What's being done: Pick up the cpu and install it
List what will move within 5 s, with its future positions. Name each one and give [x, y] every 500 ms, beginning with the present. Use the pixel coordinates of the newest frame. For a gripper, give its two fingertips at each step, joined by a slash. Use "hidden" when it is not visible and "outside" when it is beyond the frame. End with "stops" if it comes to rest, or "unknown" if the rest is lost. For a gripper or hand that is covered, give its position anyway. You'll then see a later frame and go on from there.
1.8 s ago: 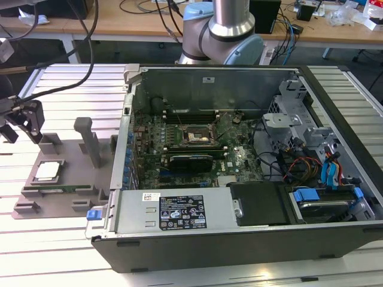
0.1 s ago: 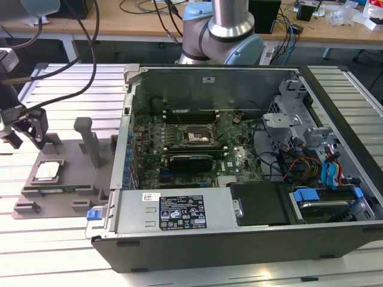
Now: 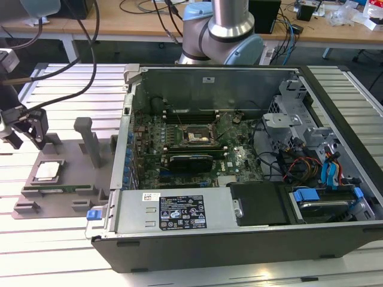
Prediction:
gripper: [44, 148]/[23, 147] [45, 149]/[24, 148] [47, 152]/[26, 152] [50, 154]/[29, 155] [53, 160]/[32, 161] [58, 163]/[37, 165] [60, 167]/[40, 169] [61, 168]/[40, 170] [61, 168]/[40, 171] [63, 169]/[39, 171] [64, 170]/[40, 173]

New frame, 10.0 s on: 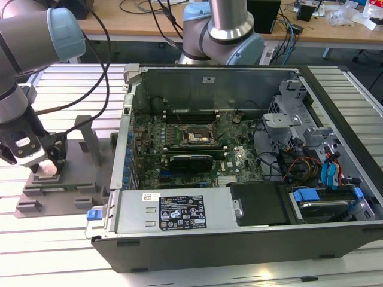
square silver CPU: [48, 168] [47, 166] [46, 164] [45, 162] [43, 161] [42, 159] [41, 158] [39, 156] [38, 155] [36, 154] [34, 151]
gripper: [62, 168]/[41, 171] [61, 167]/[41, 170] [60, 165]/[39, 168] [59, 164]/[38, 166] [58, 162]/[37, 164] [57, 161]/[36, 163] [56, 159]/[35, 161] [55, 157]/[33, 160] [54, 155]/[32, 158] [53, 154]/[31, 156] [51, 151]/[29, 153]

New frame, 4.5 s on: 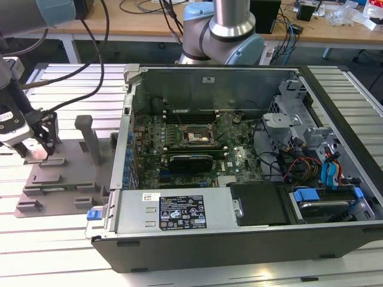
square silver CPU: [36, 154] [34, 151] [32, 149] [31, 147] [29, 144] [27, 142] [25, 139] [23, 136] [20, 133] [18, 130] [15, 126]
gripper: [53, 154]/[31, 156] [51, 151]/[29, 153] [50, 149]/[27, 151] [48, 146]/[25, 148] [46, 143]/[23, 145] [45, 141]/[22, 144] [44, 139]/[20, 141] [42, 136]/[18, 138] [40, 133]/[15, 135] [38, 129]/[13, 132] [36, 127]/[11, 129]

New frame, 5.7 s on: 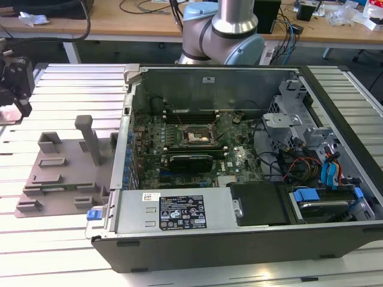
square silver CPU: [9, 115] [1, 101] [0, 96] [0, 91] hidden hidden hidden hidden hidden hidden hidden
gripper: [31, 118]/[4, 120] [22, 103]/outside [19, 99]/outside [17, 95]/outside [14, 90]/outside [10, 85]/outside [6, 78]/outside [1, 69]/outside outside outside outside

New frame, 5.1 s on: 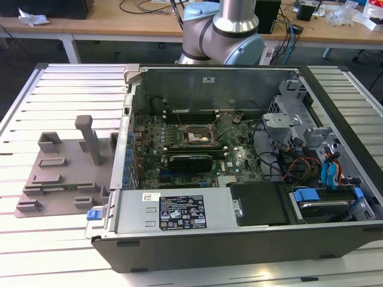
square silver CPU: hidden hidden [6, 59] [22, 67] [38, 75] [54, 83] [60, 87] [62, 89] [64, 91] [66, 94] [68, 96]
gripper: outside outside [24, 63]/outside [50, 72]/[19, 74] [61, 77]/[31, 79] [75, 85]/[46, 87] [80, 89]/[51, 91] [83, 91]/[54, 93] [84, 93]/[55, 95] [85, 95]/[57, 97] [86, 97]/[59, 99]

